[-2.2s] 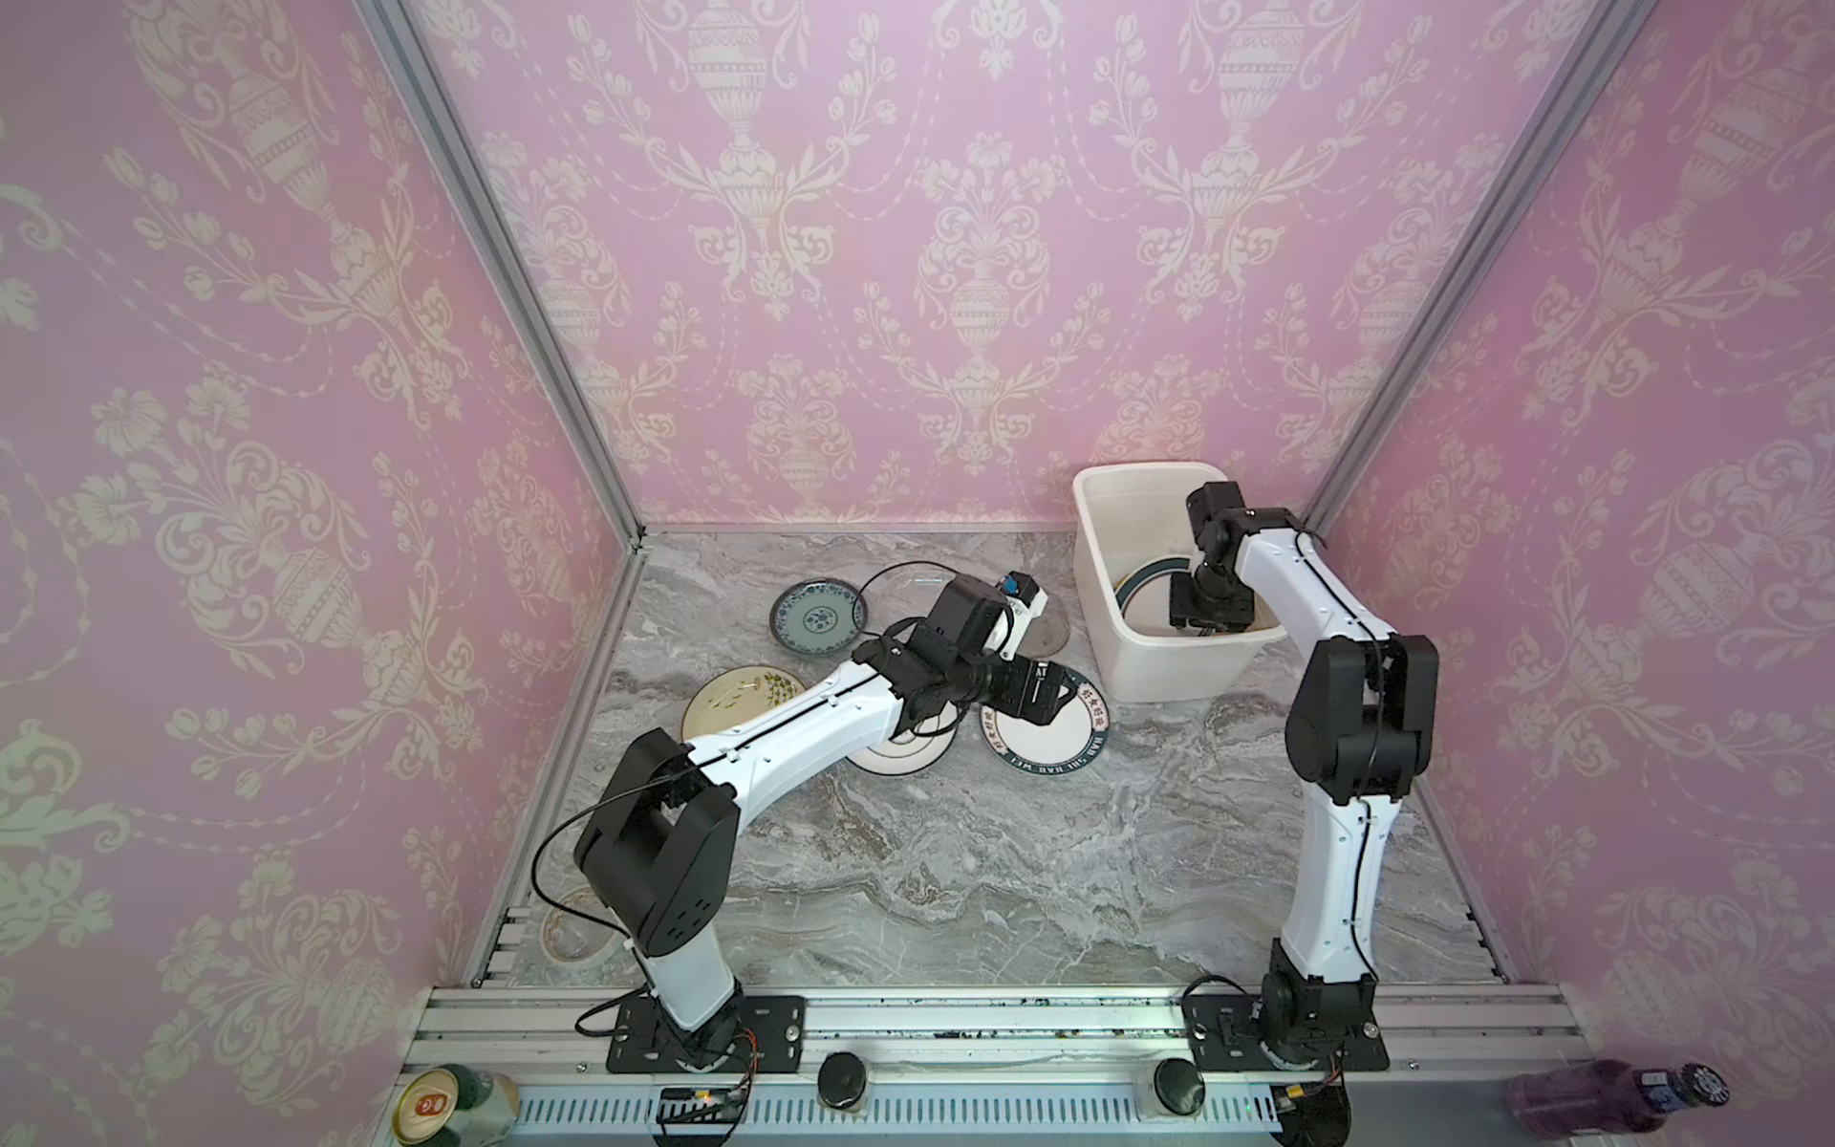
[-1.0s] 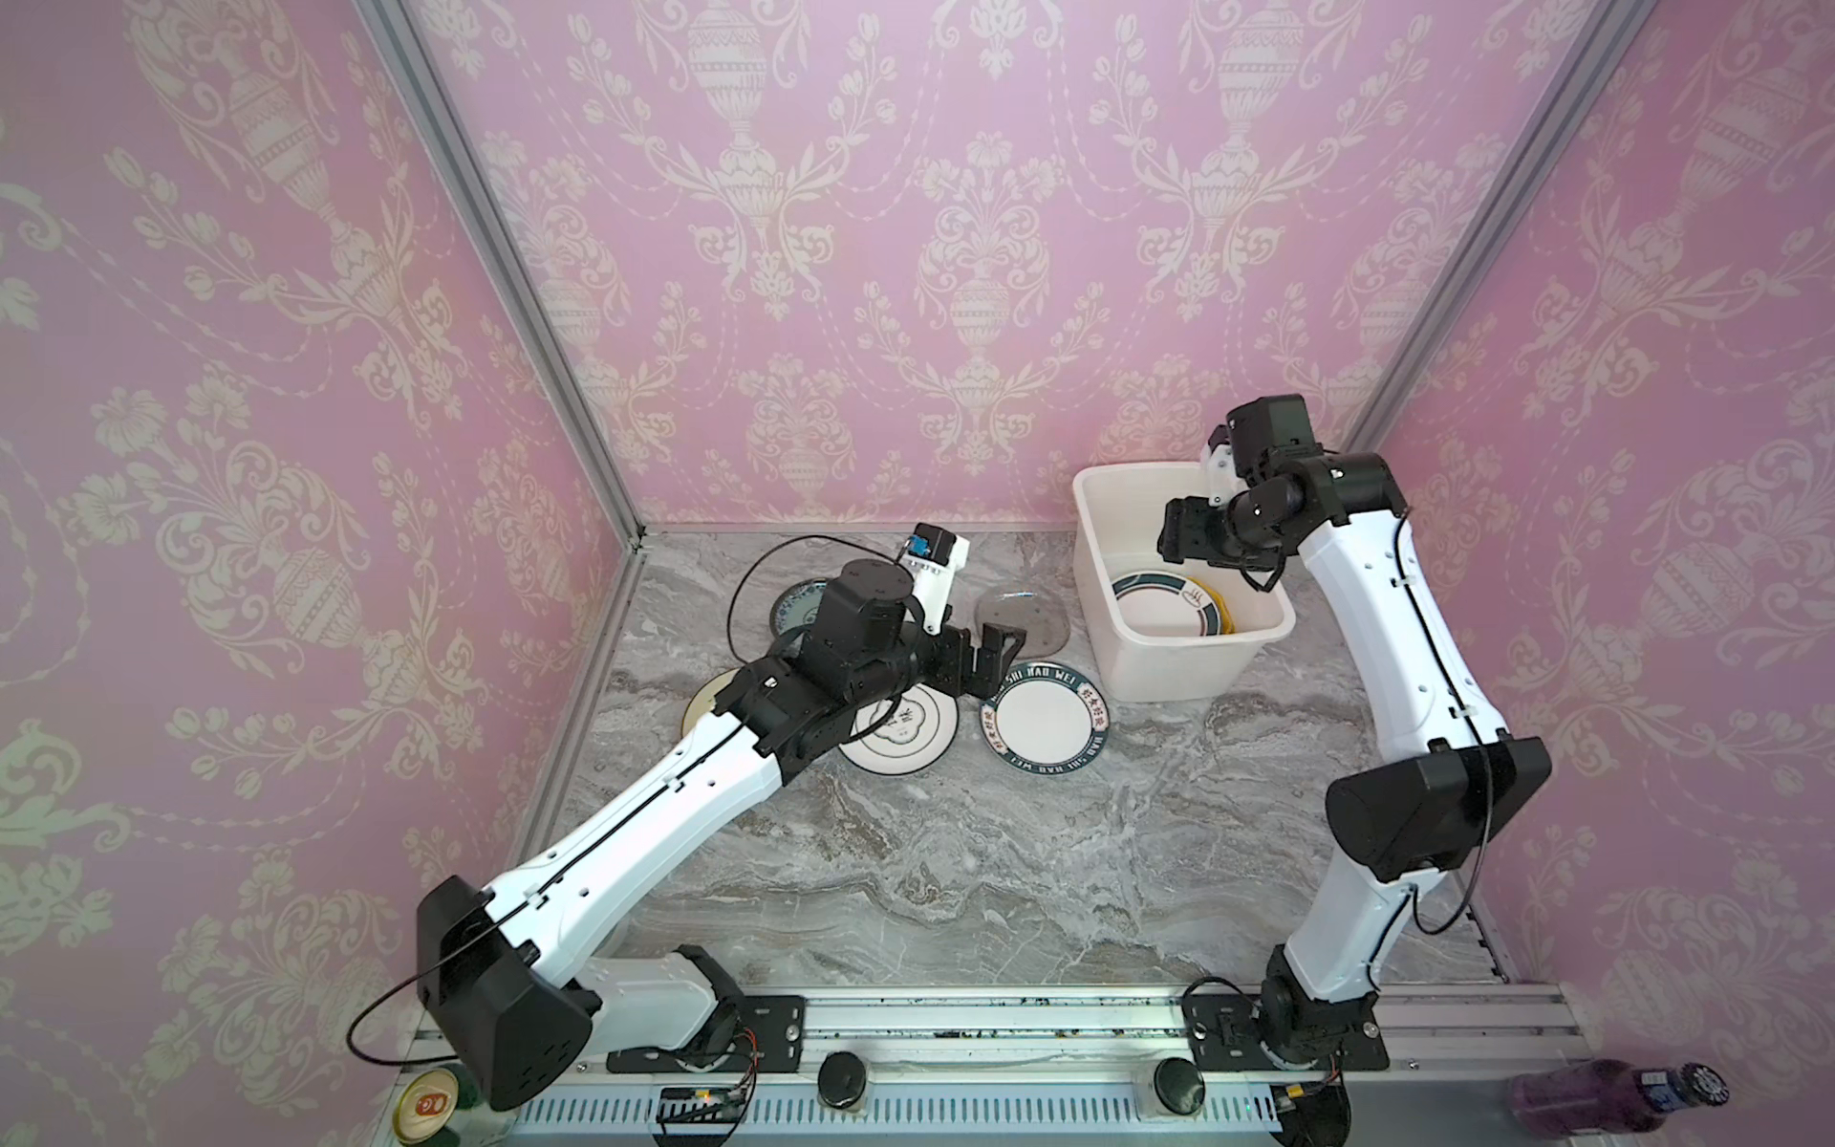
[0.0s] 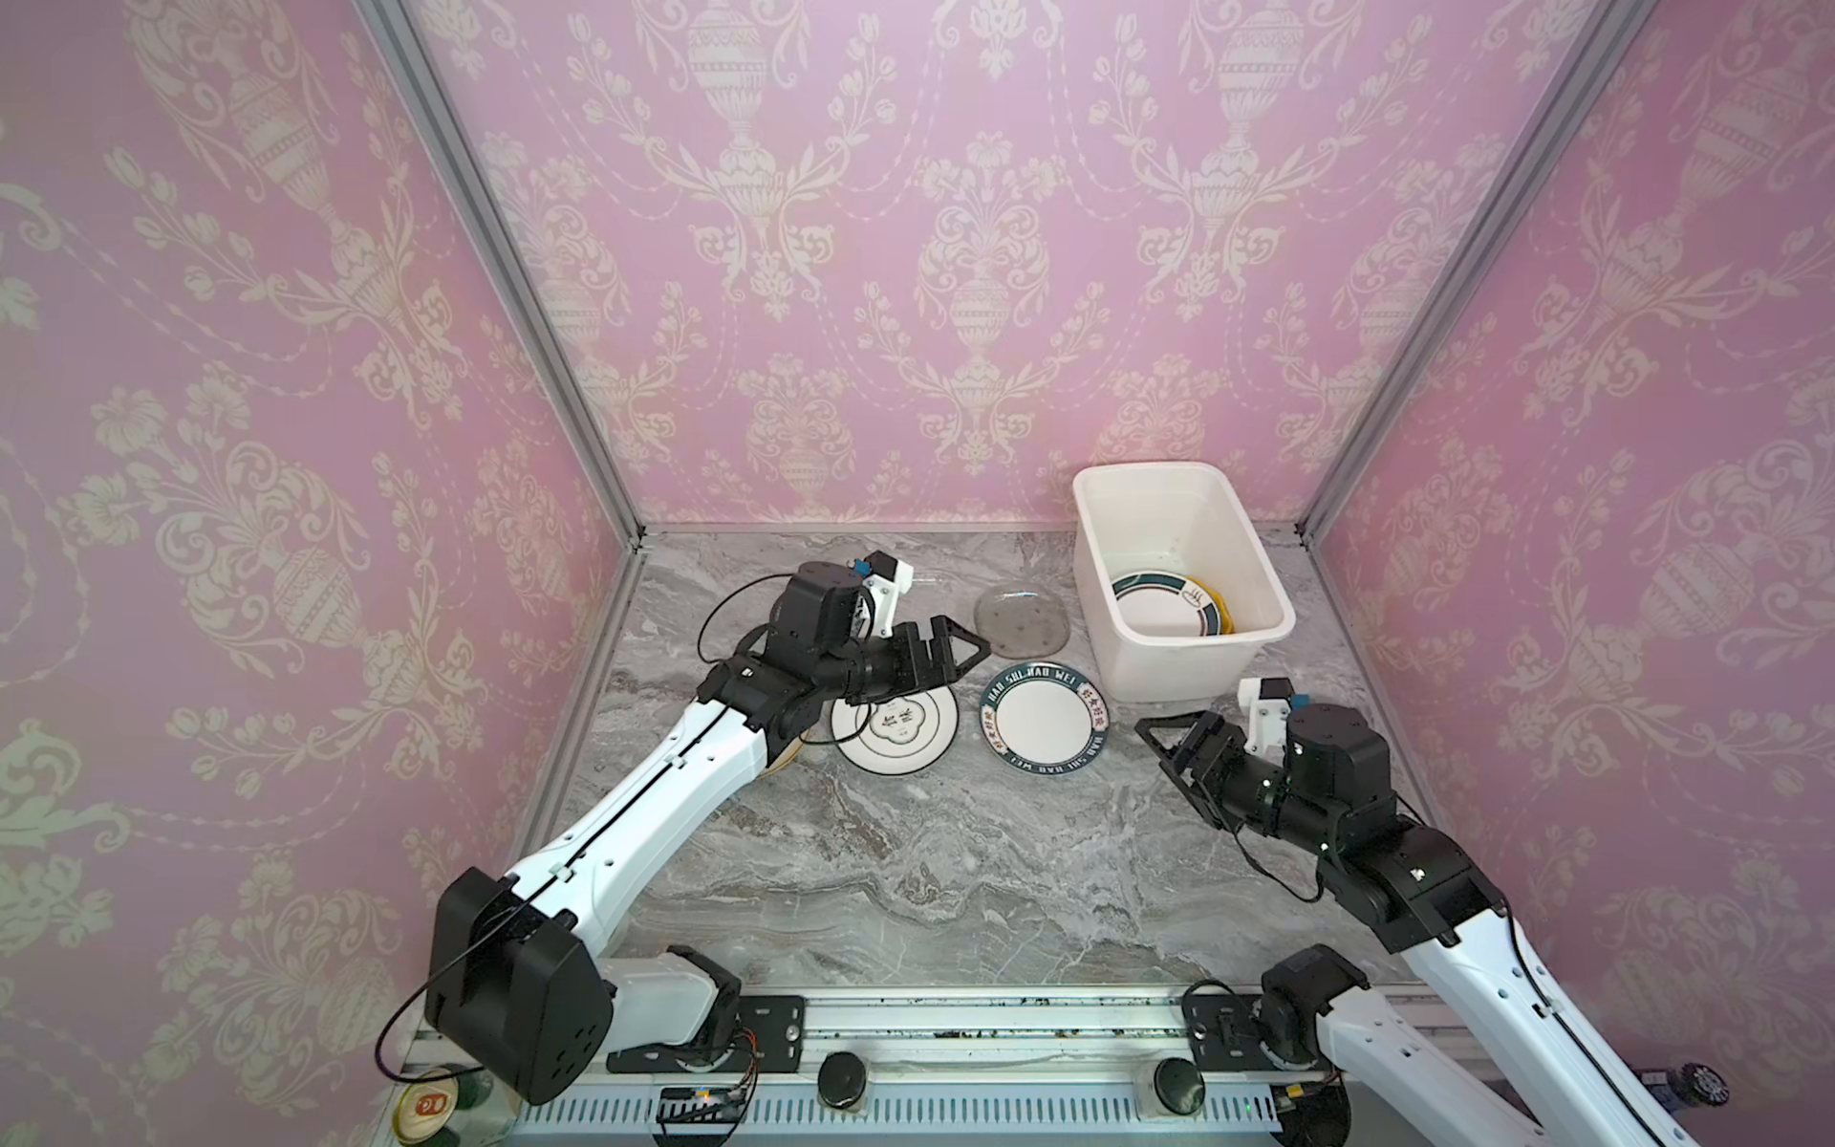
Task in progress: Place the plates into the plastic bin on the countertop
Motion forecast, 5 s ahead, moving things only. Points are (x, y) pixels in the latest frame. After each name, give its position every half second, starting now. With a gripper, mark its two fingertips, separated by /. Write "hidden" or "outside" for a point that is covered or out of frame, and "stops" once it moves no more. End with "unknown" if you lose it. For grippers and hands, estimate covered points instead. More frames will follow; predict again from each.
white plate with green lettered rim: (1044, 717) (1044, 717) (1044, 717) (1044, 717) (1044, 717) (1046, 718) (1058, 725) (1070, 734) (1105, 746) (1153, 729) (1169, 625)
robot's left gripper: (935, 667)/(988, 649) (948, 680)/(997, 661) (959, 680)/(1005, 660) (970, 647)/(1017, 633) (973, 676)/(1024, 672) (994, 687)/(1035, 686) (1006, 697)/(1044, 700) (1020, 711)/(1059, 717) (1025, 697)/(1067, 700) (1019, 643)/(1065, 634) (999, 625)/(1044, 615)
robot's right gripper: (1137, 725)/(1160, 760) (1126, 769)/(1142, 802) (1119, 774)/(1135, 808) (1099, 761)/(1119, 794) (1100, 747)/(1120, 780) (1106, 732)/(1124, 766) (1084, 719)/(1098, 746) (1096, 747)/(1101, 757) (1133, 757)/(1135, 760) (1191, 755)/(1194, 758) (1207, 611)/(1211, 613)

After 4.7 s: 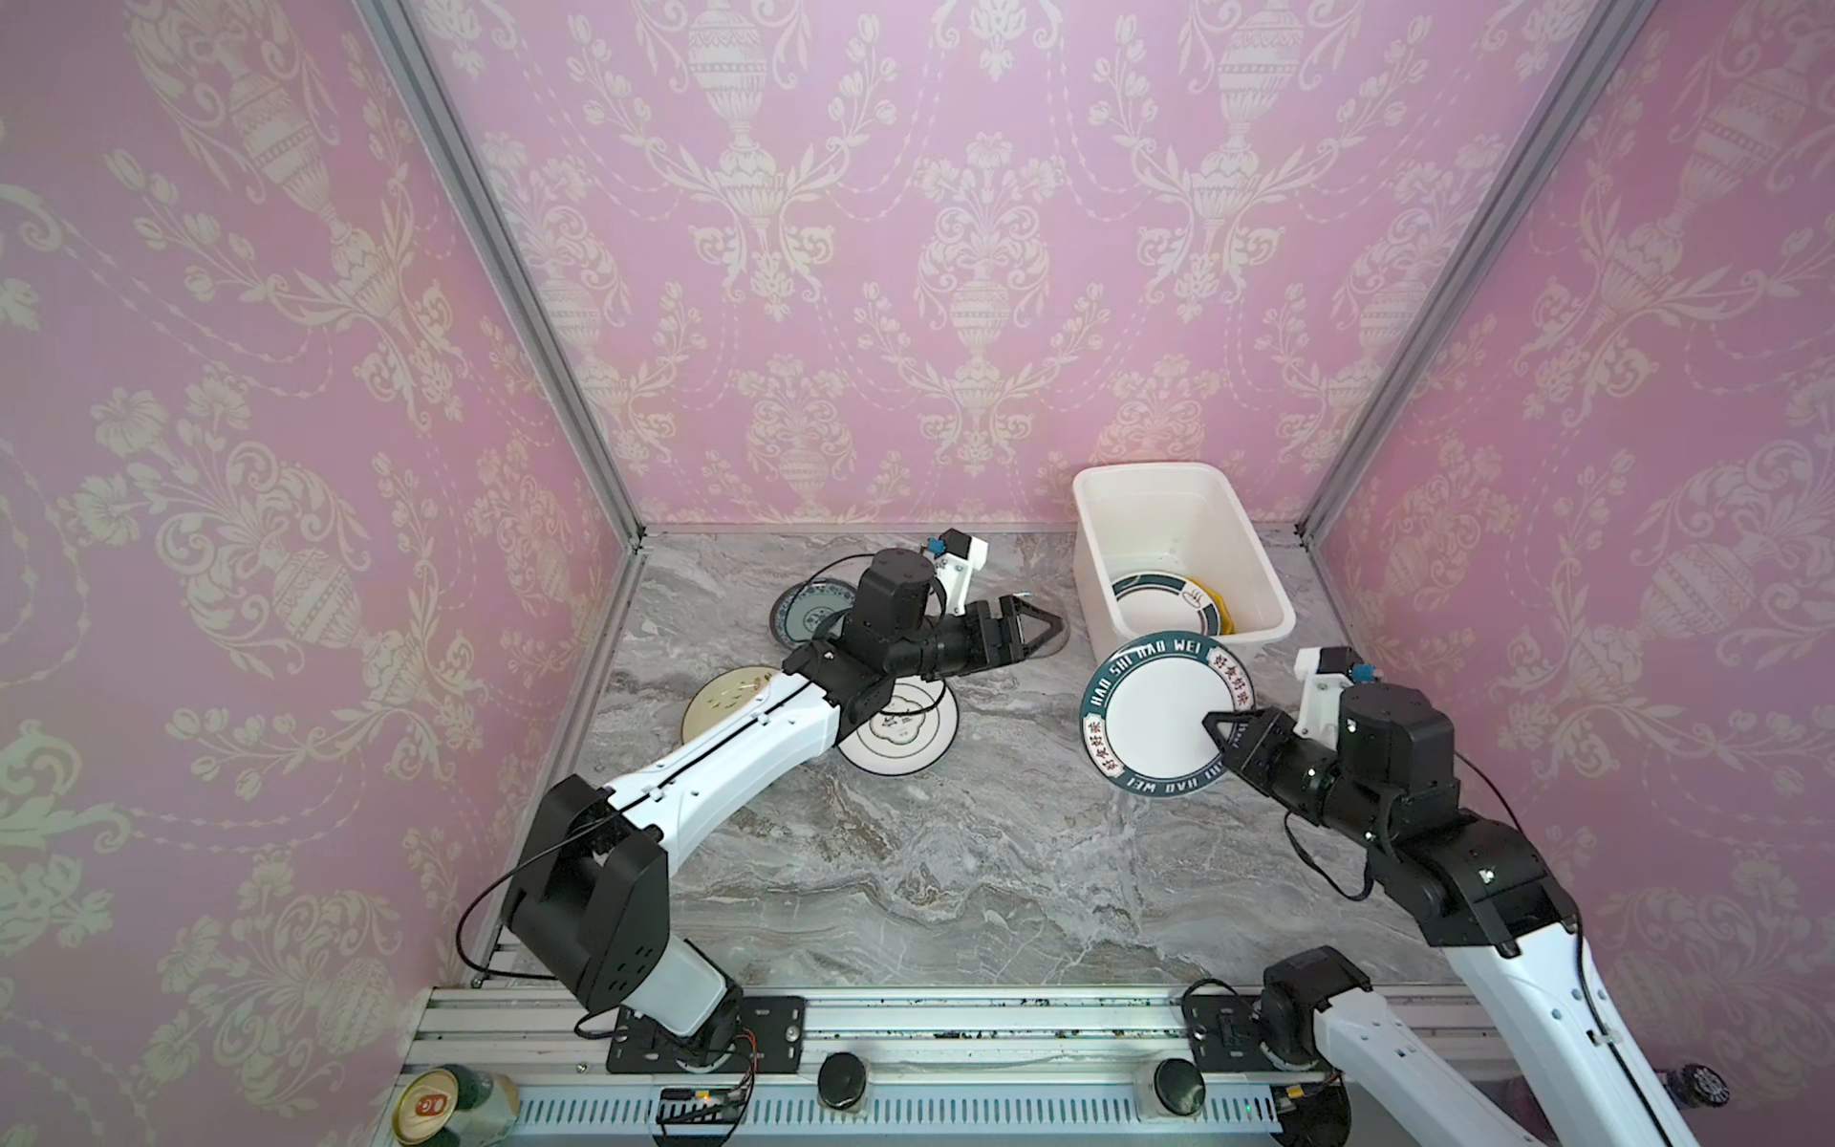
white plate with green lettered rim: (1167, 714) (1170, 565) (1185, 547) (1178, 552) (1160, 580) (1158, 591) (1158, 596) (1160, 602) (1163, 607) stops
robot's left gripper: (1017, 638)/(1060, 624) (987, 619)/(1038, 618) (971, 618)/(1030, 621) (985, 594)/(1044, 591) (990, 605)/(1049, 601) (988, 611)/(1048, 606) (988, 613)/(1047, 607) stops
robot's right gripper: (1205, 717)/(1208, 720) (1209, 562)/(1213, 563) (1231, 537)/(1236, 539) (1209, 547)/(1213, 548) (1174, 584)/(1178, 585) (1176, 587)/(1180, 587) (1176, 594)/(1180, 594) (1176, 619)/(1187, 620) (1187, 619)/(1202, 619) (1200, 620)/(1217, 620) (1209, 626)/(1233, 626)

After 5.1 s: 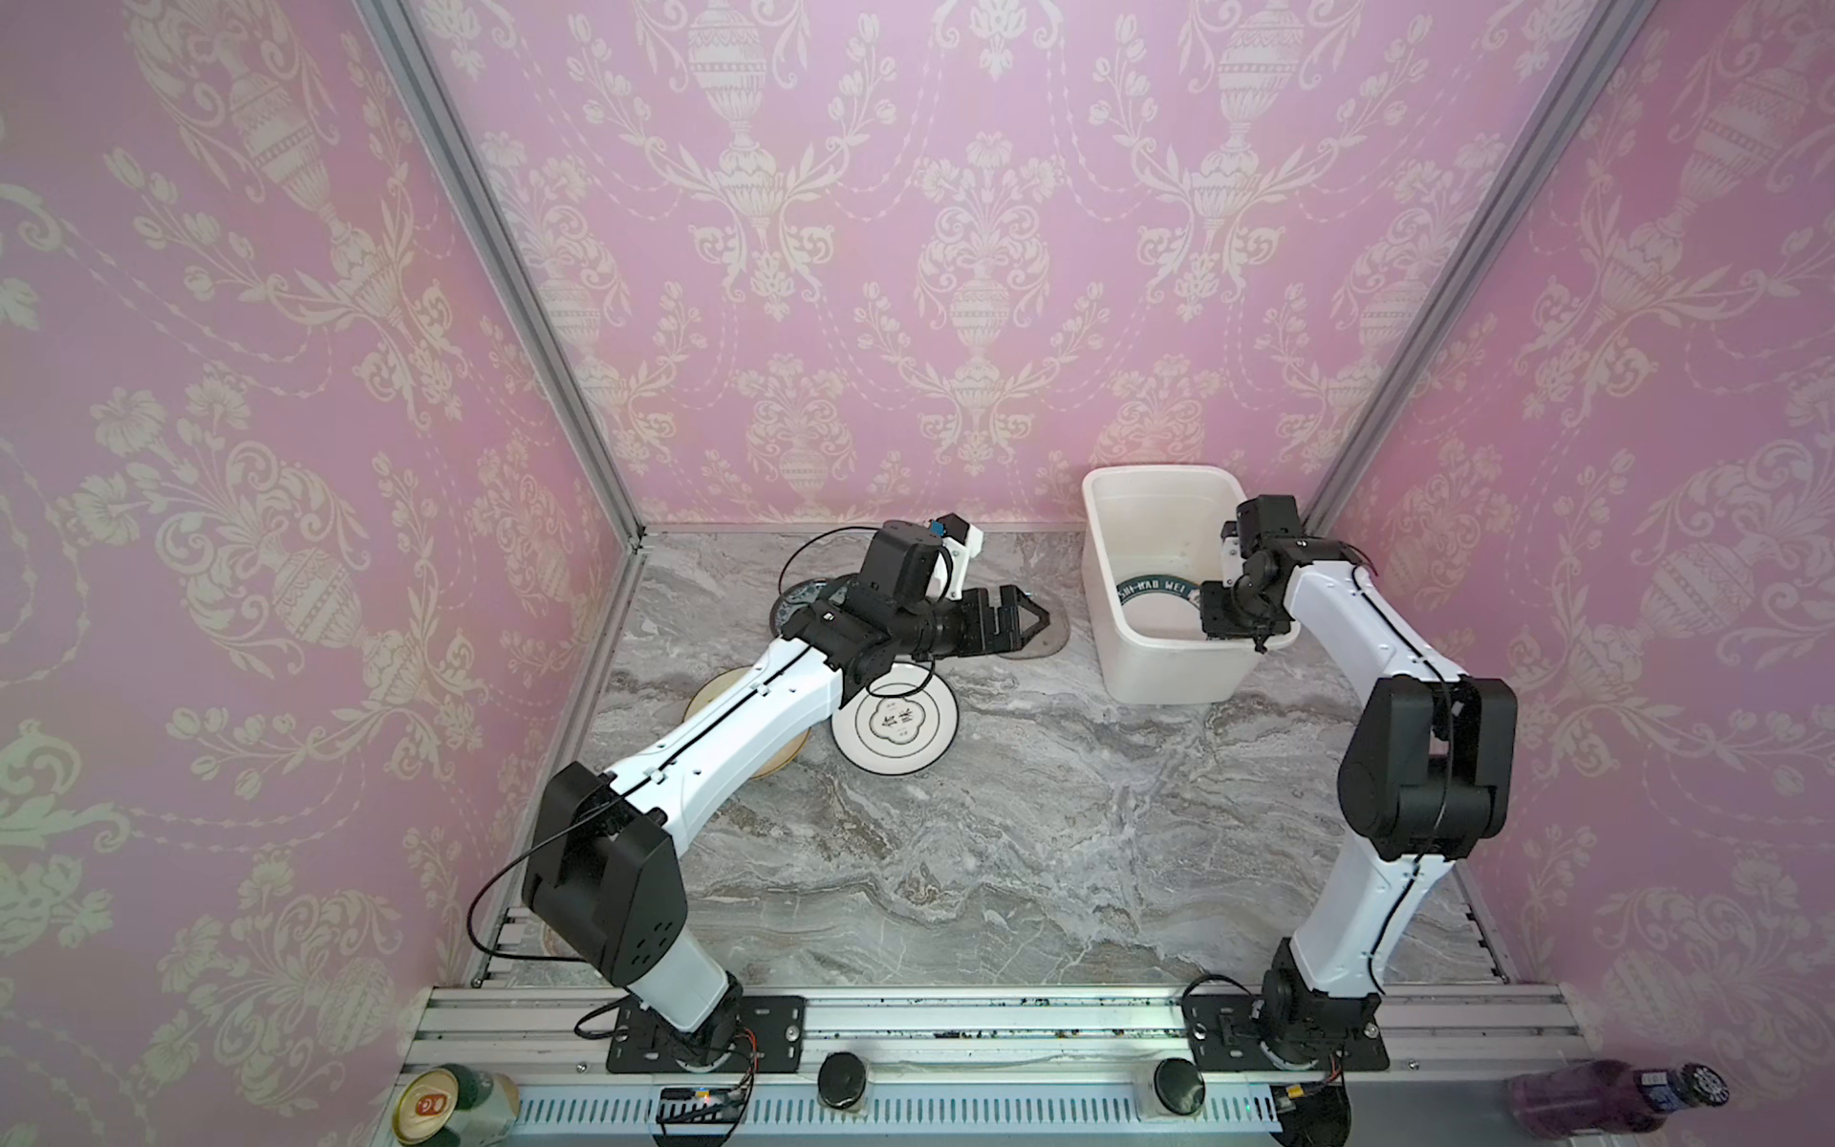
white plate with thin black rim: (895, 717) (895, 717) (895, 717) (895, 717) (895, 717) (895, 717) (895, 717) (895, 717) (896, 718) (911, 732) (927, 742)
robot's left gripper: (987, 628)/(1046, 619) (970, 633)/(1034, 627) (822, 622)/(903, 620) (781, 671)/(847, 643) (830, 670)/(882, 643) (843, 674)/(890, 649) (837, 676)/(883, 651) (844, 664)/(887, 641) (855, 671)/(897, 653) (870, 682)/(910, 667) (885, 708)/(926, 695)
robot's right gripper: (1211, 625)/(1235, 626) (1202, 601)/(1234, 605) (1156, 531)/(1193, 550) (985, 665)/(1019, 678) (942, 761)/(975, 783) (949, 779)/(972, 806) (935, 780)/(955, 809) (920, 768)/(937, 799) (920, 760)/(936, 790) (934, 755)/(948, 784) (939, 756)/(947, 773)

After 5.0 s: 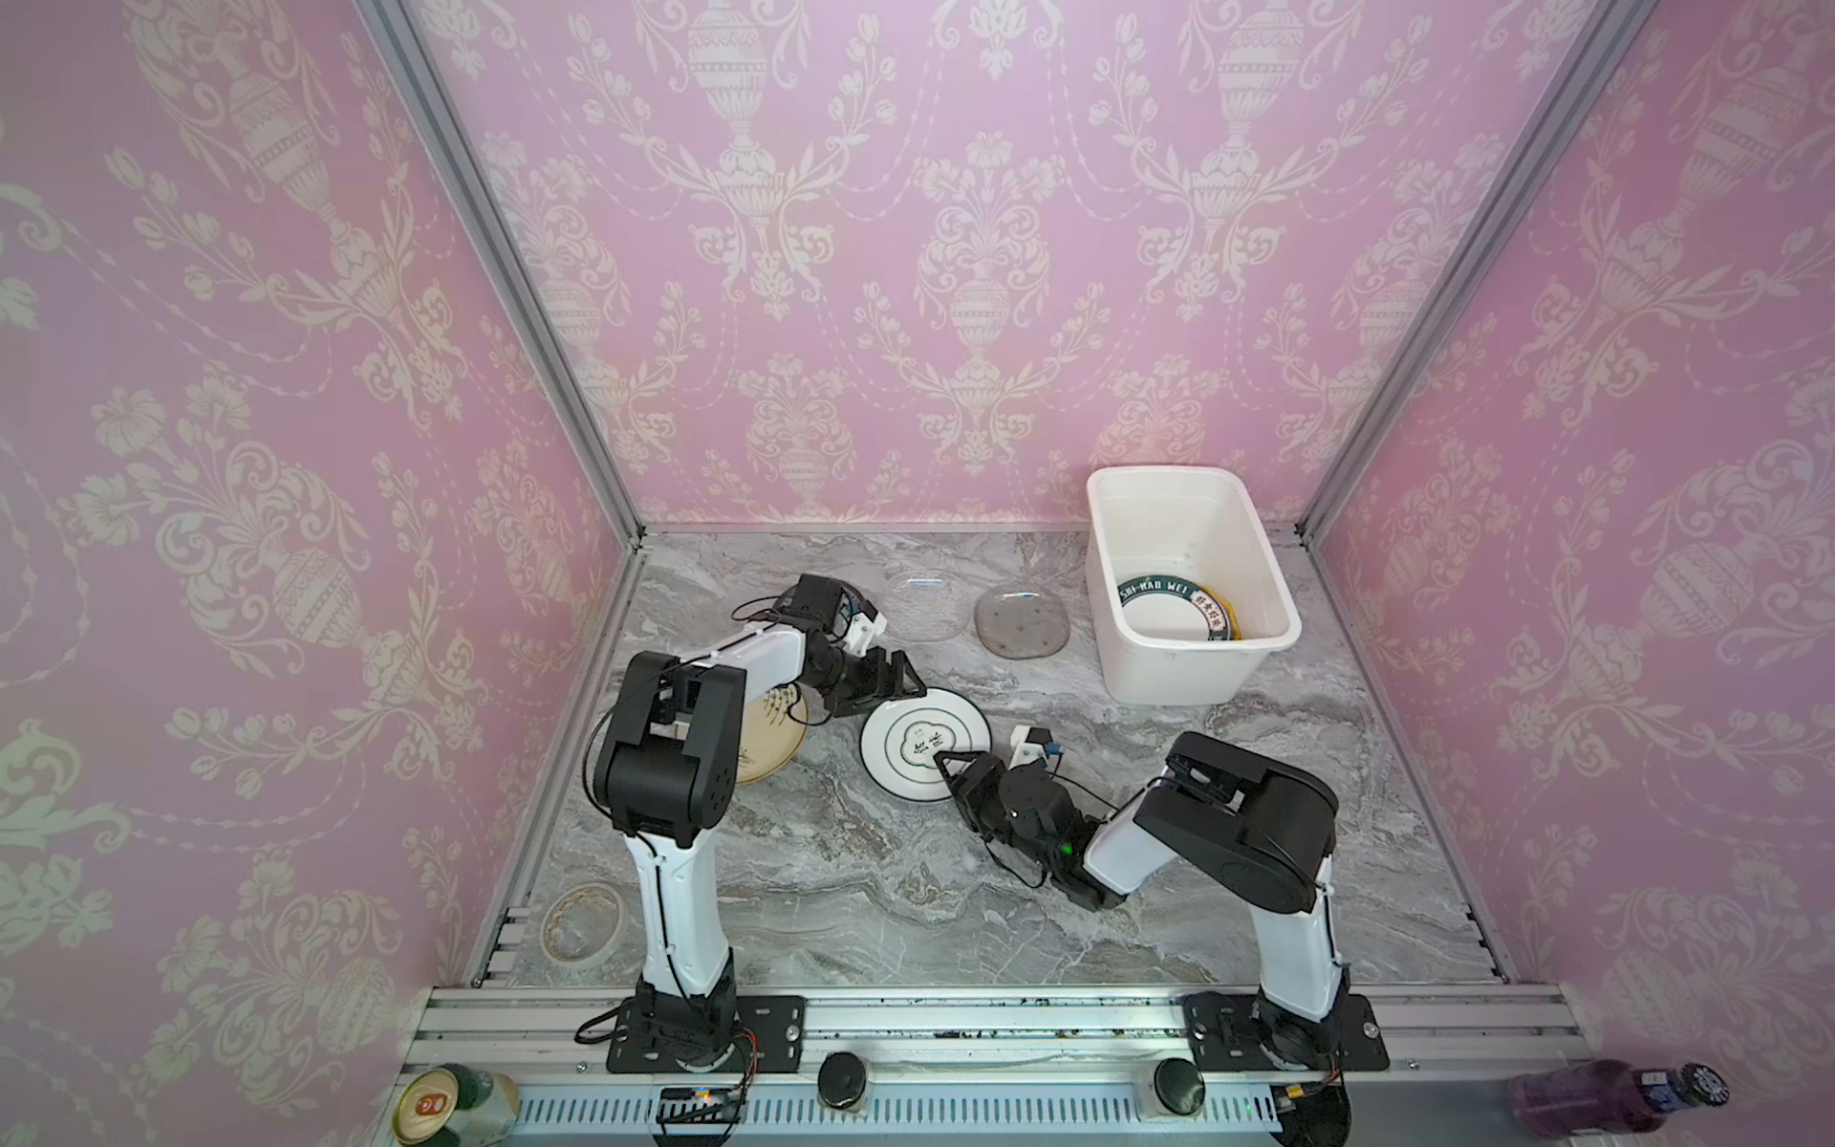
white plate with green lettered rim: (1170, 619) (1170, 619) (1170, 619) hidden (1170, 619) (1170, 619) (1170, 621) (1170, 623) (1170, 625) (1156, 669) (1110, 748)
white plate with thin black rim: (926, 743) (933, 739) (962, 724) (1117, 630) (1235, 567) (1281, 563) (1287, 566) (1287, 567) (1287, 568) (1284, 572) (1236, 604)
white plastic bin: (1190, 585) (1190, 585) (1190, 585) (1190, 585) (1190, 585) (1190, 585) (1192, 587) (1195, 589) (1198, 591) (1181, 635) (1131, 706)
robot's left gripper: (884, 706)/(925, 693) (890, 720)/(933, 707) (873, 647)/(919, 623) (919, 559)/(970, 534) (1001, 589)/(1055, 572) (1092, 583)/(1145, 575) (1081, 600)/(1126, 594) (1097, 604)/(1129, 602) (1113, 605)/(1129, 604) (1097, 629)/(1109, 629) (1007, 731)/(1017, 733)
robot's right gripper: (938, 754)/(947, 773) (948, 761)/(951, 765) (972, 740)/(976, 743) (1139, 662)/(1144, 665) (1254, 574)/(1259, 577) (1305, 586)/(1311, 590) (1304, 581)/(1309, 585) (1299, 587)/(1304, 591) (1304, 589)/(1310, 593) (1306, 590)/(1311, 594) (1267, 615)/(1272, 619)

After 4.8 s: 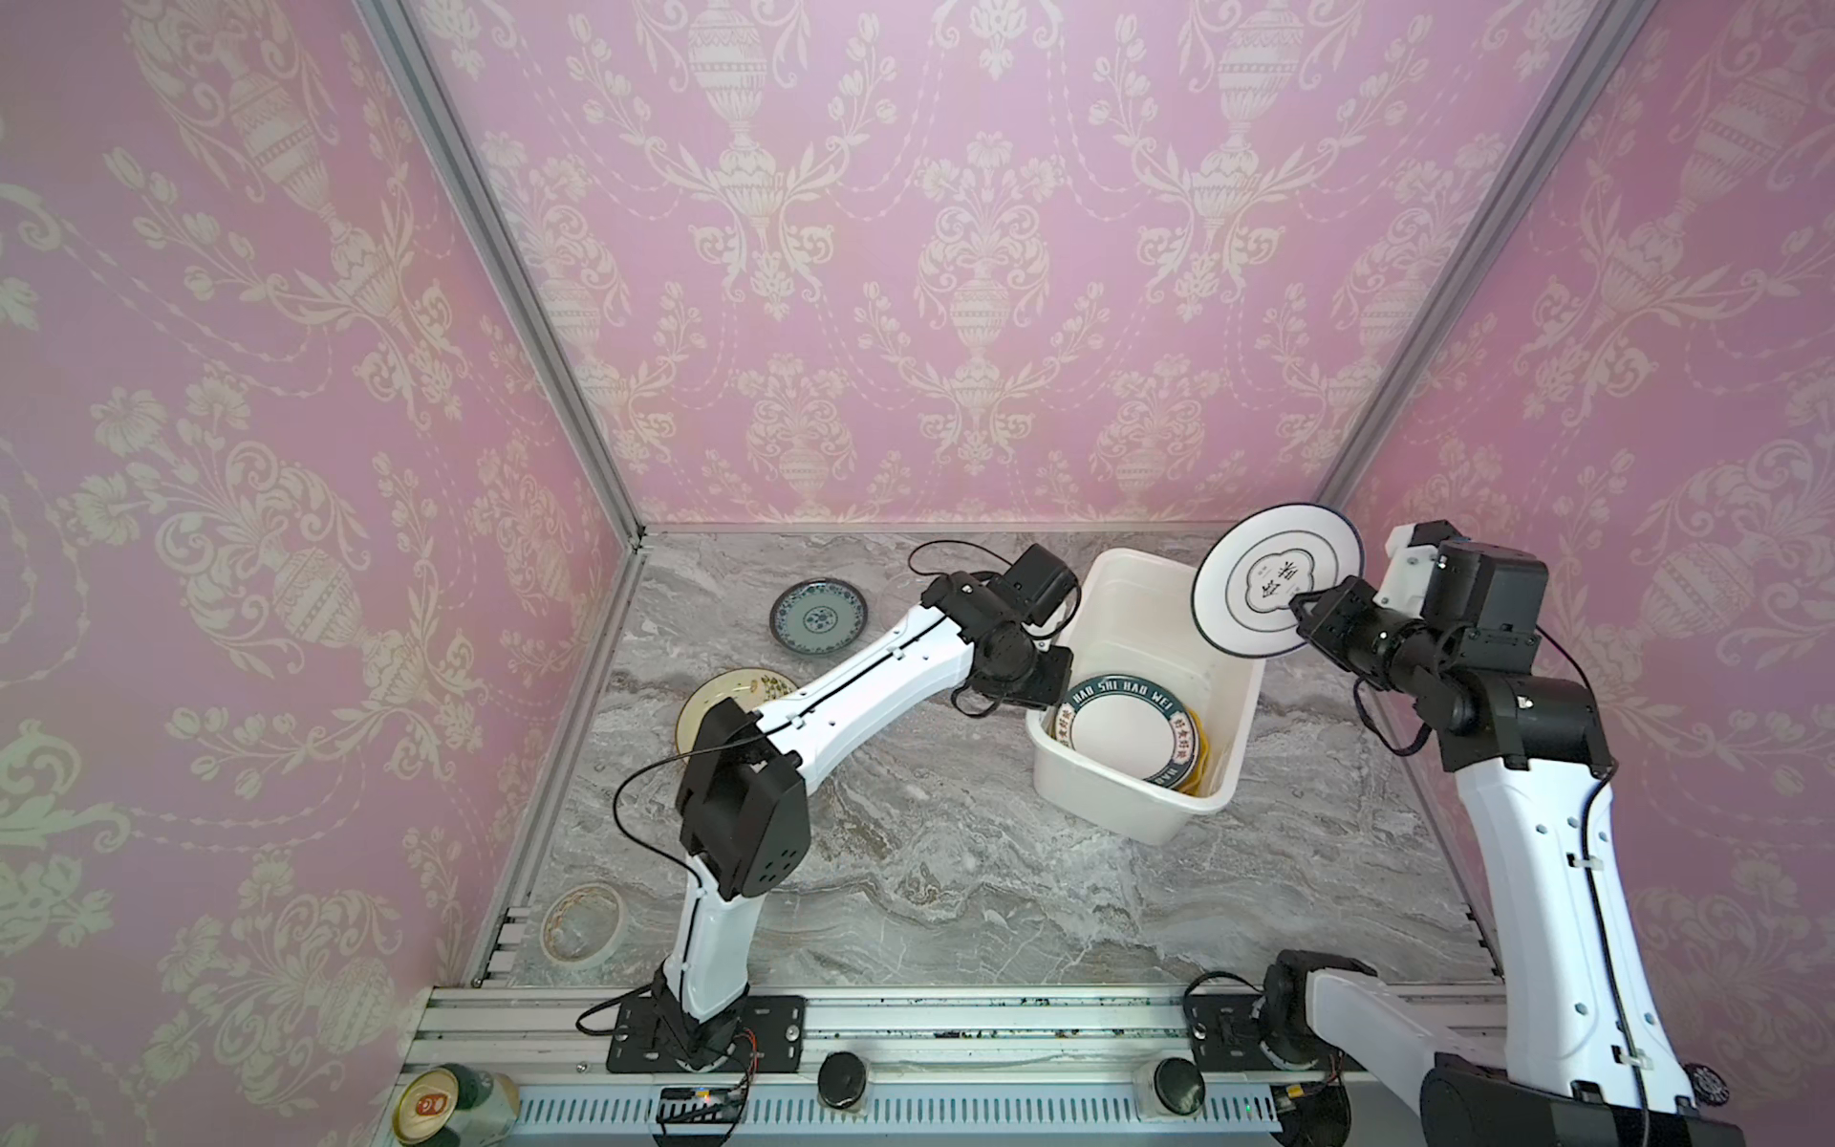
white plate with green lettered rim: (1124, 734) (1081, 777) stops
white plate with thin black rim: (1276, 579) (1155, 654) (1132, 698) (1109, 740) (1097, 742) stops
white plastic bin: (1147, 694) (1098, 731) stops
robot's left gripper: (1041, 698)/(1051, 700) (990, 744)/(1002, 746) (940, 739)/(982, 748) (912, 662)/(968, 677) (922, 660)/(977, 676) stops
robot's right gripper: (1294, 600)/(1300, 604) (1185, 663)/(1190, 665) (1150, 714)/(1155, 712) (1131, 730)/(1136, 727) (1117, 729)/(1121, 726) (1103, 730)/(1107, 727) (1104, 730)/(1108, 727) (1114, 730)/(1121, 725) (1113, 733)/(1124, 726) (1104, 740)/(1121, 730) (1100, 743)/(1121, 732)

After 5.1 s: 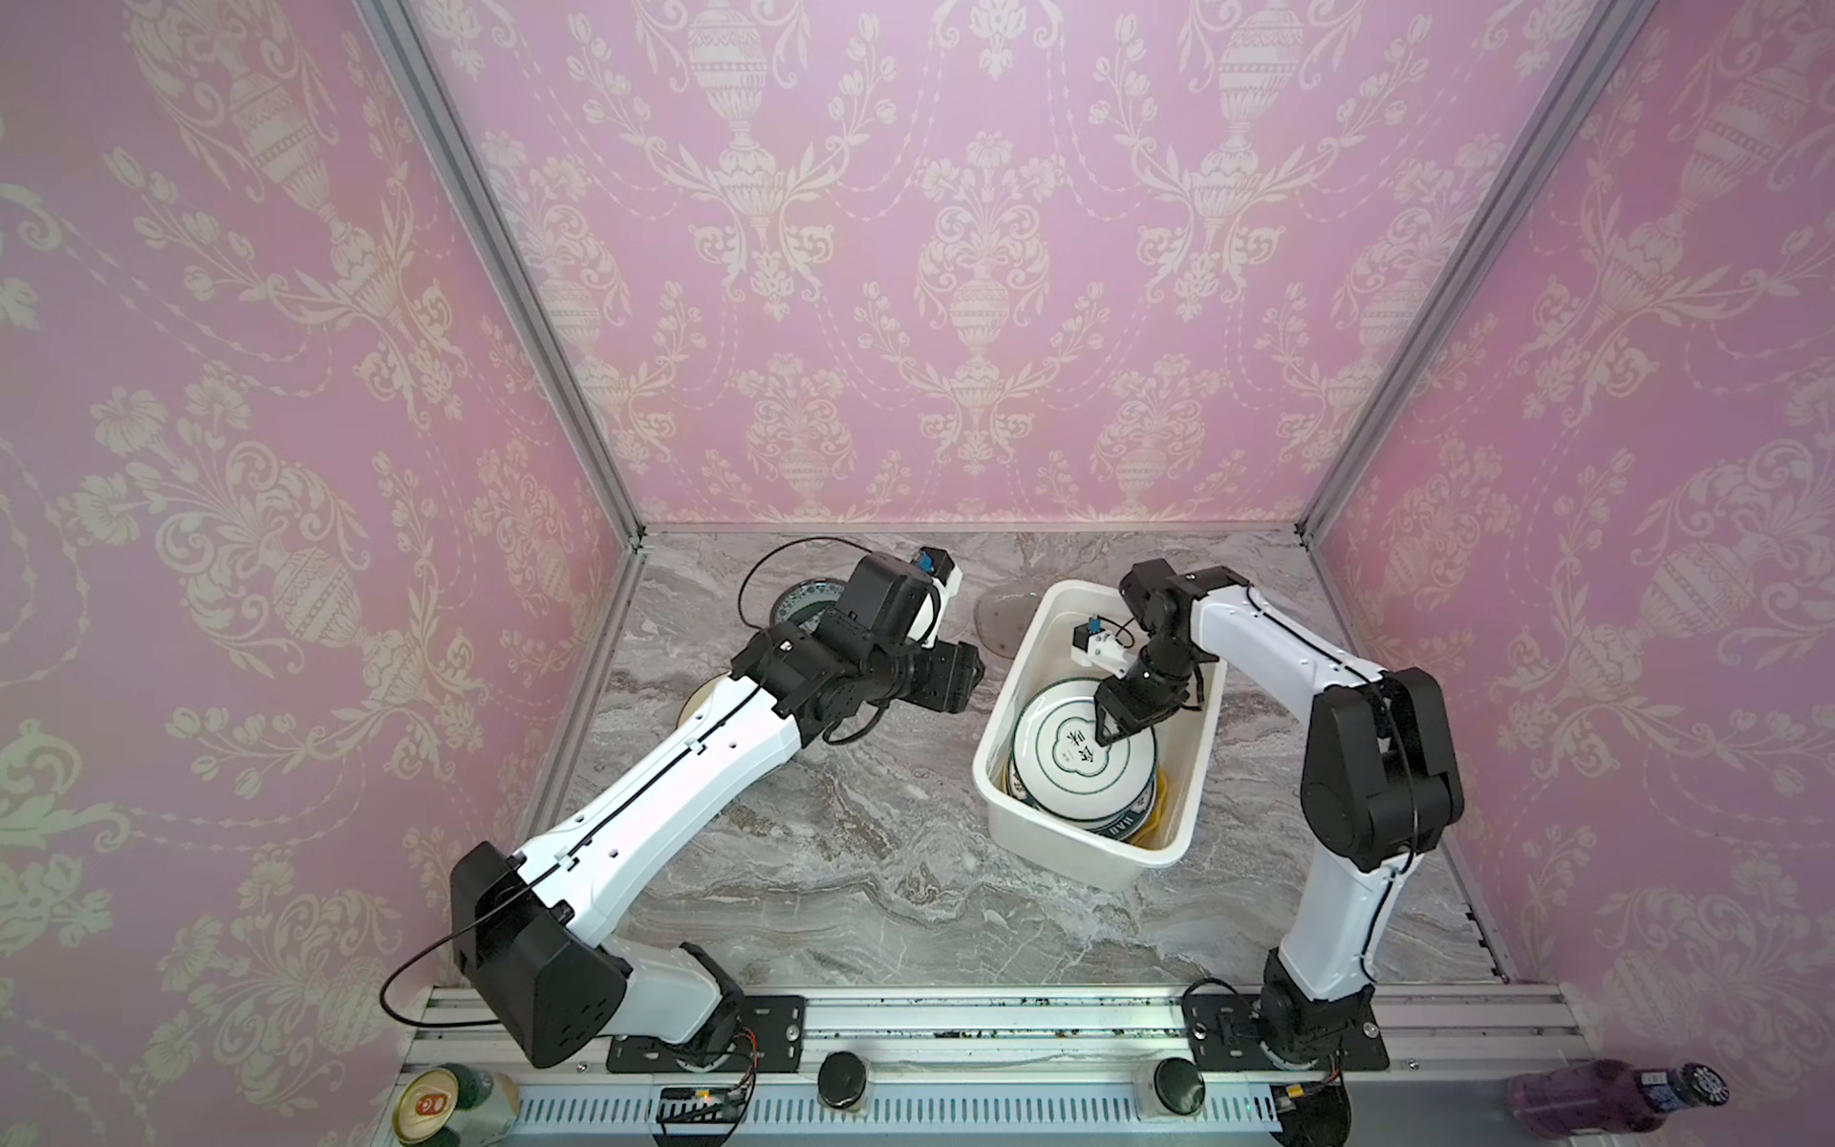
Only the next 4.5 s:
robot's left gripper: (930, 658)/(982, 673) (930, 658)/(981, 673) (931, 660)/(982, 674) (932, 662)/(983, 676) (929, 661)/(980, 674) (917, 654)/(971, 668) (805, 606)/(893, 623) (609, 660)/(694, 620) (622, 732)/(686, 677) (631, 726)/(678, 668)
robot's right gripper: (1100, 742)/(1121, 731) (1098, 734)/(1122, 721) (1098, 720)/(1123, 705) (1087, 730)/(1113, 713) (1086, 741)/(1115, 720) (1077, 744)/(1124, 705) (1111, 602)/(1185, 571) (1055, 559)/(1118, 567) (816, 680)/(878, 682) (752, 757)/(820, 774)

